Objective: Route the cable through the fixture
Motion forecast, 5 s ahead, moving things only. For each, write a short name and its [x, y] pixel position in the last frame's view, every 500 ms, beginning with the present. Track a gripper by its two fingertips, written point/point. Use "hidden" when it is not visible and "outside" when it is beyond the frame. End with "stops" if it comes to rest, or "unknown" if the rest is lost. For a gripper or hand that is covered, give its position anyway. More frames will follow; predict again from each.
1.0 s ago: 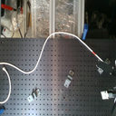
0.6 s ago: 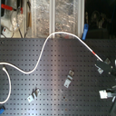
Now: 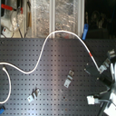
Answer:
white cable with red mark: [46, 57] [45, 57] [45, 57] [44, 57] [45, 57] [45, 55] [45, 53] [45, 51] [46, 50] stops
robot gripper: [109, 92]/[112, 90] [98, 96]/[102, 95] [93, 97]/[96, 96] [87, 98]/[91, 97] [90, 94]/[93, 94] [93, 88]/[96, 88] [95, 81]/[98, 80] [100, 73]/[103, 72] [107, 67]/[110, 66] [108, 68]/[111, 66] [107, 67]/[110, 66]

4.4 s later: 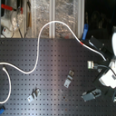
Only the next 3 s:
white cable with red mark: [46, 51] [46, 50] [46, 50] [46, 50] [45, 49] [44, 48] [43, 48]
robot gripper: [108, 68]/[111, 66] [107, 67]/[110, 66] [106, 66]/[109, 65] [105, 65]/[109, 64] [101, 64]/[105, 63] [96, 62]/[99, 61] [93, 61]/[96, 60]

